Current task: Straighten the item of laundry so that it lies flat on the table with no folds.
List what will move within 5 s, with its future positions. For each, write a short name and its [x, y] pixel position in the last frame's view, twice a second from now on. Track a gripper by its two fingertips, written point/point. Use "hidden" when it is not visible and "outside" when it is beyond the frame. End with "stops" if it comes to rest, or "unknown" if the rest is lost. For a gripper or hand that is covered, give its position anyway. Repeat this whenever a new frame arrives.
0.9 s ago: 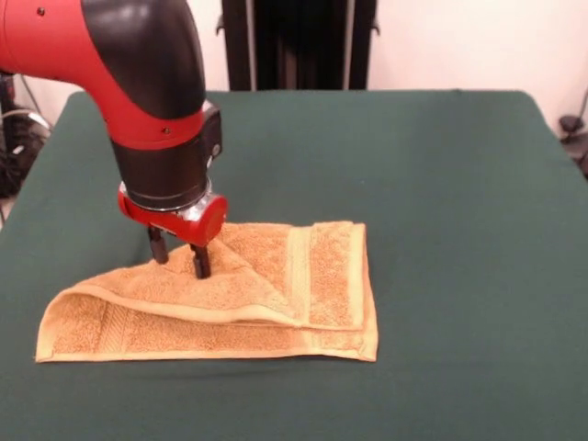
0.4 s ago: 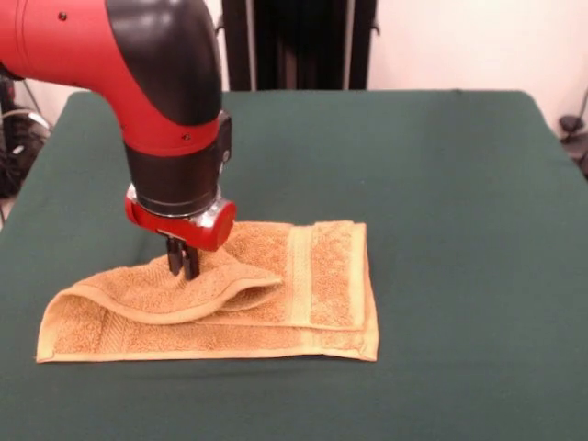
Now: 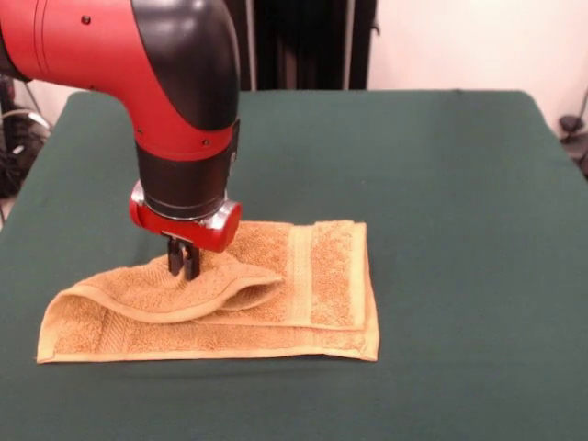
orange towel: [228, 300] [228, 300] [228, 295] [184, 247] [145, 165] [225, 88] [249, 73] [240, 108] [229, 159] [233, 196] [237, 220]
gripper: [186, 275]/[186, 275] [186, 275]/[186, 275] [184, 255]/[184, 255] [161, 178]/[161, 178] [166, 67]/[166, 67] outside outside outside [244, 64]/[244, 64] [221, 124]/[221, 124] [218, 181]/[218, 181]

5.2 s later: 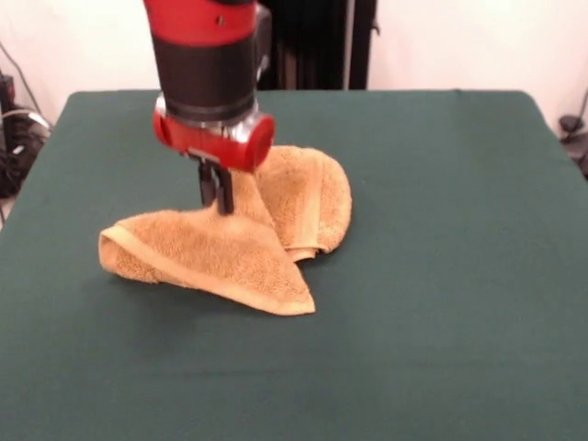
orange towel: [235, 230] [233, 236] [219, 238] [169, 233] [122, 231] [110, 235] [110, 235] [110, 235] [110, 235] [111, 237] [114, 243]
gripper: [219, 203]/[219, 203] [227, 240]/[227, 240] [185, 232]/[185, 232] [128, 202]/[128, 202] [34, 149]/[34, 149] [47, 152]/[21, 137] [64, 160]/[34, 145] [123, 174]/[89, 160] [176, 180]/[141, 167] [204, 213]/[172, 201] [214, 246]/[184, 234]

